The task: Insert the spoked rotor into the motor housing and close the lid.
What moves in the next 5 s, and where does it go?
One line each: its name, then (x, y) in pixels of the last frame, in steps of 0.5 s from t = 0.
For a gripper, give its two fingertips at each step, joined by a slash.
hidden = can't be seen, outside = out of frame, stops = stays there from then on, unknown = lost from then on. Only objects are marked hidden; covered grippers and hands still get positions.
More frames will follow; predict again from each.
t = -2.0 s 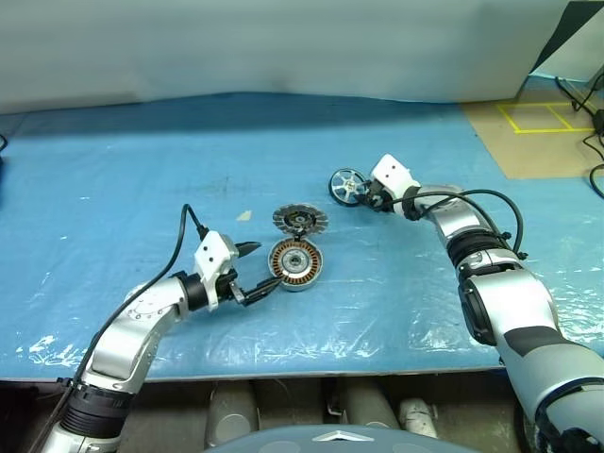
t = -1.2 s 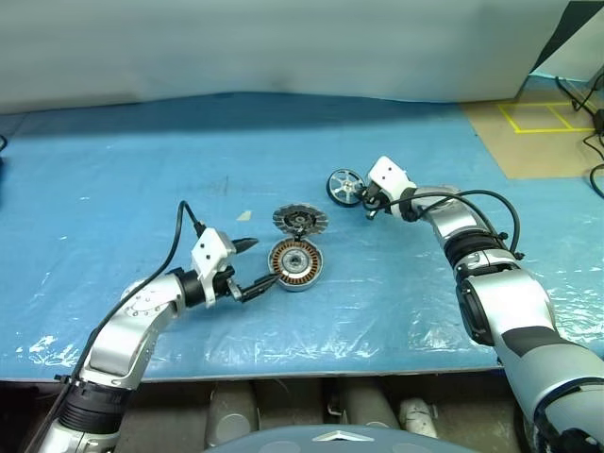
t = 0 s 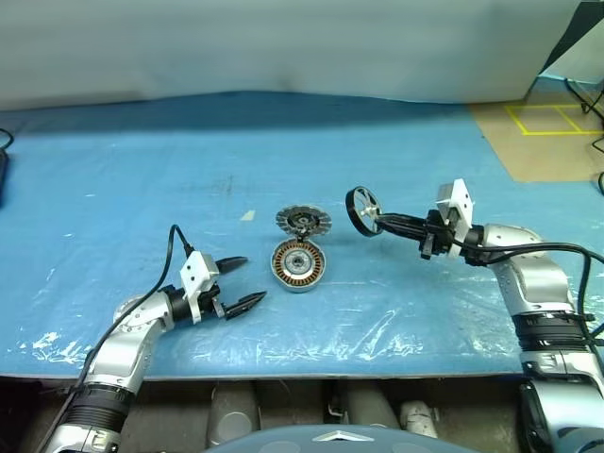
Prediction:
spoked rotor: (364, 211) (343, 258) (316, 259) (307, 257) (305, 257) (302, 259) (299, 261) stops
right gripper: (376, 218)/(375, 222) (356, 257)/(355, 262) (329, 256)/(329, 261) (318, 255)/(318, 259) (316, 254)/(316, 259) (314, 245)/(315, 267) (312, 235)/(314, 274) (301, 243)/(302, 263) (288, 249)/(289, 254) (318, 243)/(318, 246) (332, 200)/(331, 203)

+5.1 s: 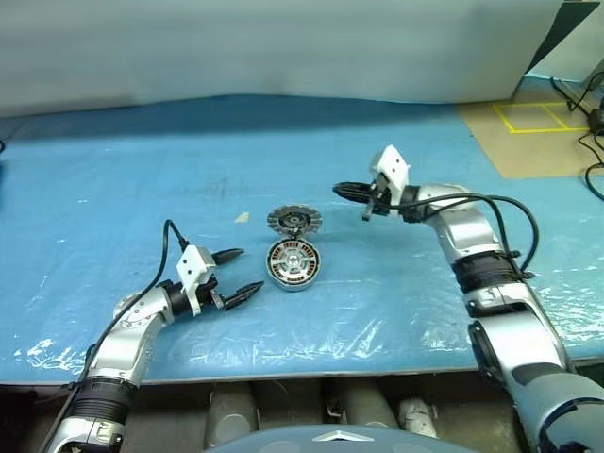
round silver motor lid: (294, 220) (292, 236) (292, 260) stops
left gripper: (244, 250)/(264, 282) (236, 256)/(257, 286) stops
right gripper: (333, 187)/(332, 190) (297, 225)/(296, 228) (293, 259)/(293, 262) (296, 233)/(295, 242) (285, 234)/(281, 262) (287, 237)/(282, 265) (292, 236)/(287, 264) (284, 242)/(279, 281) (283, 238)/(279, 280) (288, 242)/(285, 277) (289, 240)/(286, 273)

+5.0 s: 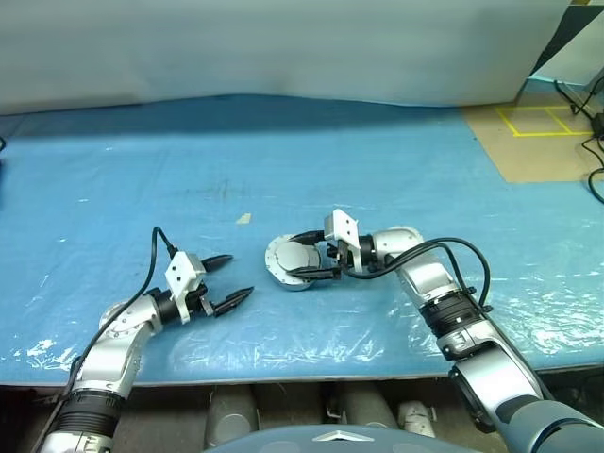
left gripper: (233, 257)/(254, 287) (234, 260)/(254, 290) (234, 260)/(255, 290) (233, 259)/(255, 289) (234, 258)/(256, 288) (235, 257)/(257, 287) (234, 257)/(256, 287) (233, 254)/(256, 282) (231, 255)/(254, 282) (230, 253)/(251, 279) (237, 233)/(253, 249)

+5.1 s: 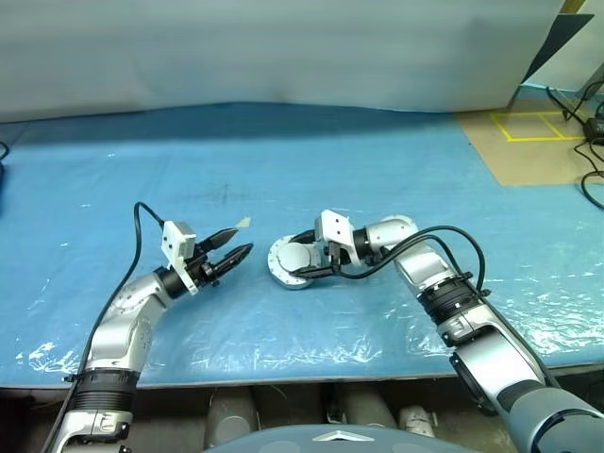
round motor housing with copper coils: (294, 263) (294, 261) (294, 260) (297, 261) (300, 262) (300, 262) (301, 262) (300, 261) (297, 242) (293, 212) (290, 182)
round silver motor lid: (294, 260) (294, 258) (294, 257) (297, 257) (300, 258) (300, 258) (301, 257) (299, 257) (296, 239) (293, 208) (290, 178)
left gripper: (239, 228)/(254, 243) (269, 243)/(272, 246) (272, 260)/(275, 264) (278, 256)/(280, 259) (281, 253)/(283, 256) (280, 253)/(283, 256) (279, 254)/(282, 257) (278, 254)/(281, 258) (276, 243)/(278, 245) (271, 226)/(274, 225) (267, 209)/(269, 204)
right gripper: (288, 241)/(288, 274) (289, 239)/(289, 271) (289, 238)/(289, 271) (297, 233)/(294, 266) (314, 223)/(306, 257) (338, 249)/(334, 254) (324, 258)/(320, 254) (320, 259)/(317, 254) (319, 243)/(316, 238) (317, 217)/(314, 211) (314, 191)/(311, 185)

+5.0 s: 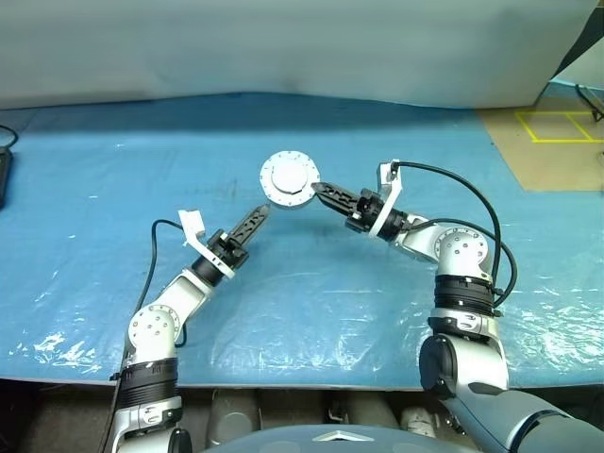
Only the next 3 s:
round motor housing with copper coils: (290, 182) (274, 192) (261, 202) (236, 201) (210, 202) (183, 202) (160, 202)
round silver motor lid: (290, 178) (274, 189) (261, 199) (236, 198) (209, 199) (183, 199) (160, 198)
left gripper: (267, 209)/(269, 204) (266, 204)/(267, 198) (261, 202)/(262, 195) (241, 192)/(242, 184) (232, 184)/(245, 185) (223, 177)/(248, 185) (241, 188)/(271, 207)
right gripper: (314, 191)/(311, 185) (308, 191)/(305, 186) (306, 189)/(303, 184) (309, 185)/(305, 179) (324, 179)/(314, 180) (340, 174)/(324, 180) (359, 172)/(338, 184)

